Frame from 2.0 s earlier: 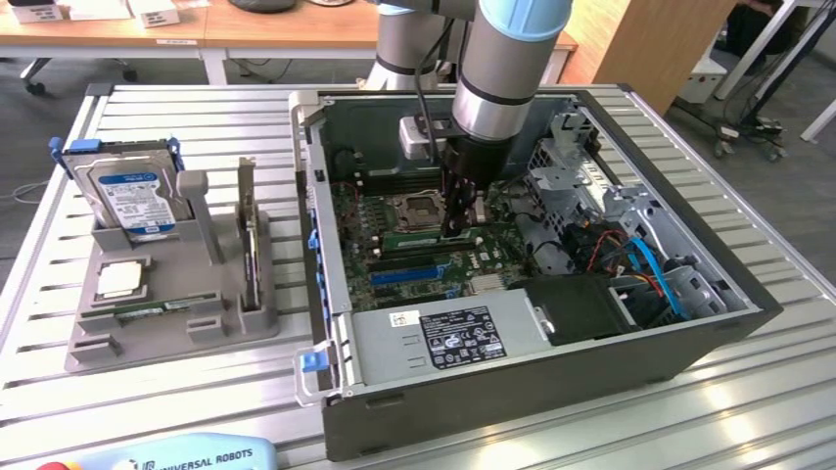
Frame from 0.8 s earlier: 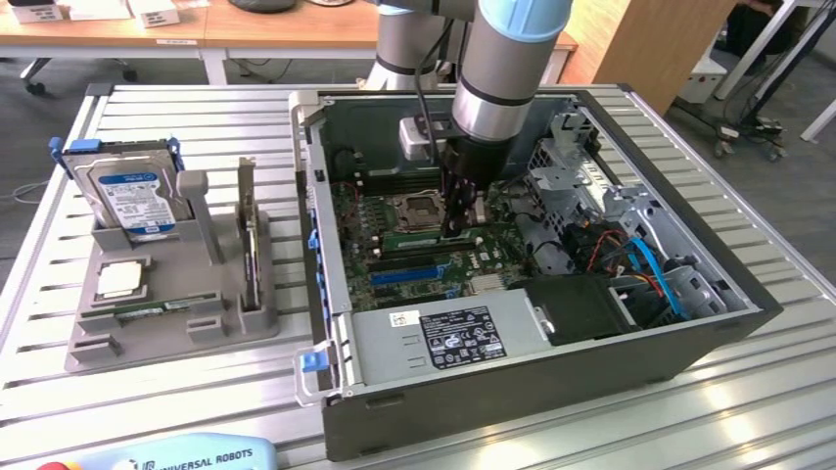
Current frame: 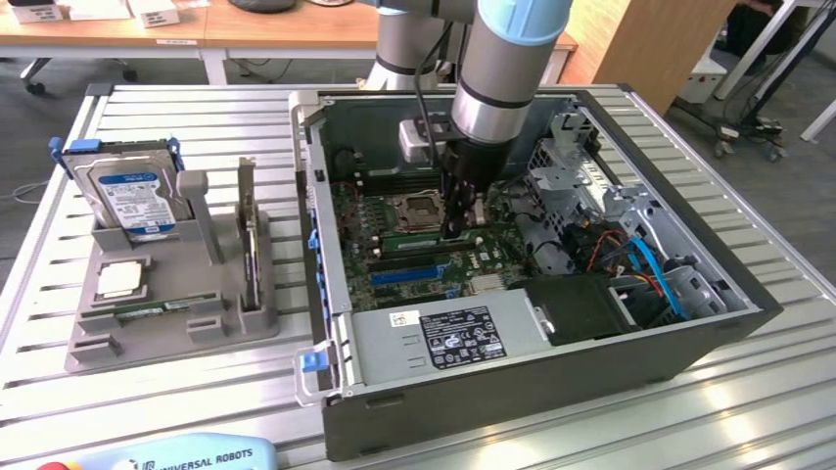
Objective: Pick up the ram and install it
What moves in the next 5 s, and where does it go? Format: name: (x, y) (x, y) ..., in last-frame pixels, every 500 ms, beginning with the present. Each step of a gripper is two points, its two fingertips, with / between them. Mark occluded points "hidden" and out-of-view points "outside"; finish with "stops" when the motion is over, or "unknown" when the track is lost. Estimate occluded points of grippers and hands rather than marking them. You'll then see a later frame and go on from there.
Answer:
gripper: (449, 234)/(449, 235) (449, 234)/(449, 235) (448, 233)/(450, 237) (448, 231)/(451, 239) (448, 229)/(451, 237) (449, 224)/(452, 233) (451, 219)/(454, 227) (452, 214)/(456, 223) stops

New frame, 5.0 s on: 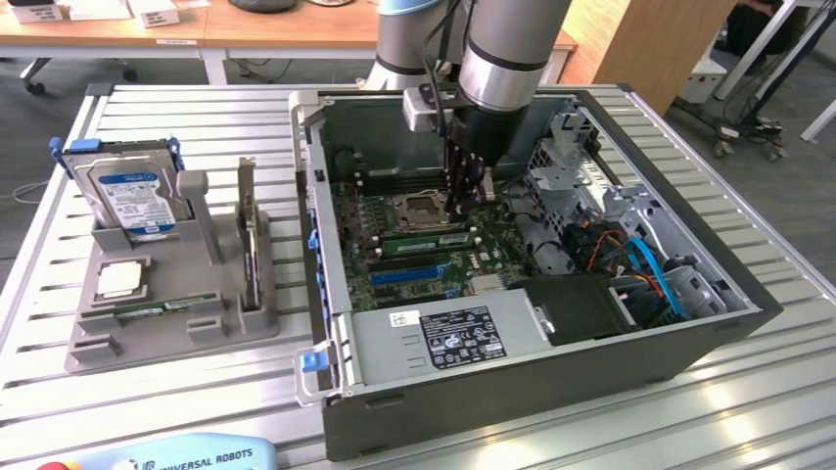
gripper: (453, 211)/(456, 220) (453, 211)/(456, 219) (455, 215)/(455, 215) (455, 215)/(455, 215) (461, 215)/(461, 215) (467, 214)/(467, 214) (472, 214)/(472, 214) stops

